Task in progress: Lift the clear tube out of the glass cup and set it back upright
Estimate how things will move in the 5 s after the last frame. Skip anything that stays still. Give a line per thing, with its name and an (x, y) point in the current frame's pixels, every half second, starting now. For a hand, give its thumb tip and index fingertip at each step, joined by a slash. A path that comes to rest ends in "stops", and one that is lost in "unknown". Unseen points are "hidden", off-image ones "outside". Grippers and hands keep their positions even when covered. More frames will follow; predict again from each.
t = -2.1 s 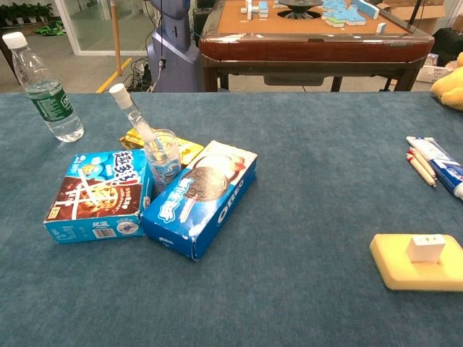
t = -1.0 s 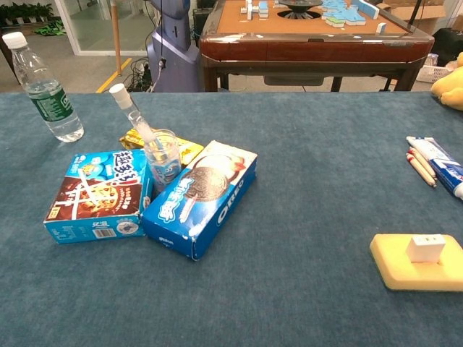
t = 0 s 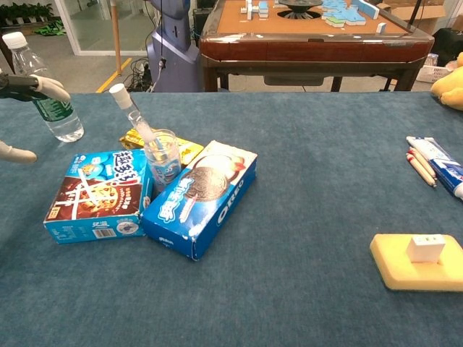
clear test tube with white stopper: (145, 135) (145, 135) (145, 135) (145, 135) (148, 136) (156, 138) (162, 138) stops
white and black robot hand: (35, 158)/(69, 99) (63, 160)/(96, 111) (78, 158)/(114, 117) (93, 145)/(130, 117) (112, 141)/(148, 113) (132, 136)/(169, 111) (141, 134)/(178, 109) (134, 137)/(169, 108) (126, 170)/(161, 112) (139, 157)/(160, 117) (145, 142)/(158, 116)

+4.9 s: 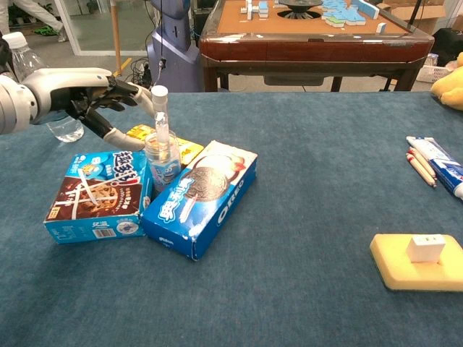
clear test tube with white stopper: (163, 136) (163, 136) (163, 136) (163, 136) (163, 135) (163, 135) (165, 129) (166, 105) (157, 76) (136, 55) (124, 49)
white and black robot hand: (143, 145)/(158, 117) (152, 129)/(158, 111) (160, 131)/(159, 111) (163, 128)/(160, 110) (163, 129)/(160, 110) (163, 129)/(160, 110) (167, 123)/(162, 108) (169, 97)/(163, 82) (159, 62)/(153, 47) (137, 30)/(132, 16) (120, 16)/(114, 2)

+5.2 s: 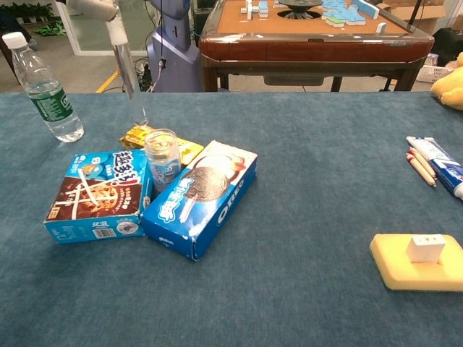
clear test tube with white stopper: (121, 48) (80, 55) (95, 52) (85, 63) (98, 56) (76, 57) (96, 59) (75, 59) (103, 55) (123, 52) (136, 57)
white and black robot hand: (114, 13)/(109, 0) (78, 31)/(75, 16) (86, 22)/(83, 7) (79, 36)/(77, 21) (84, 22)/(83, 8) (69, 33)/(67, 19) (83, 27)/(82, 12) (70, 37)/(68, 22) (94, 25)/(89, 10) (116, 21)/(112, 8) (129, 26)/(125, 12)

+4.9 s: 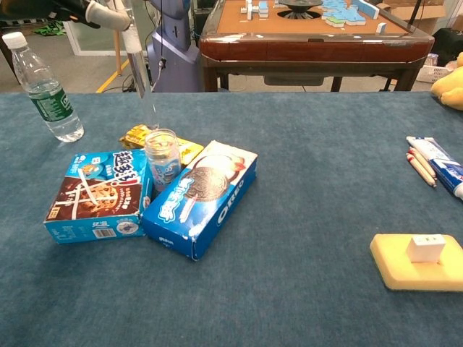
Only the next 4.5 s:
clear test tube with white stopper: (135, 55) (139, 69) (144, 83) (151, 105) (154, 119) (158, 126) (167, 126) stops
white and black robot hand: (129, 23)/(124, 9) (134, 43)/(129, 28) (140, 62)/(135, 47) (149, 86)/(144, 71) (153, 105)/(149, 89) (155, 116)/(152, 102) (157, 121)/(160, 111) (130, 117)/(138, 104) (48, 111)/(61, 90) outside

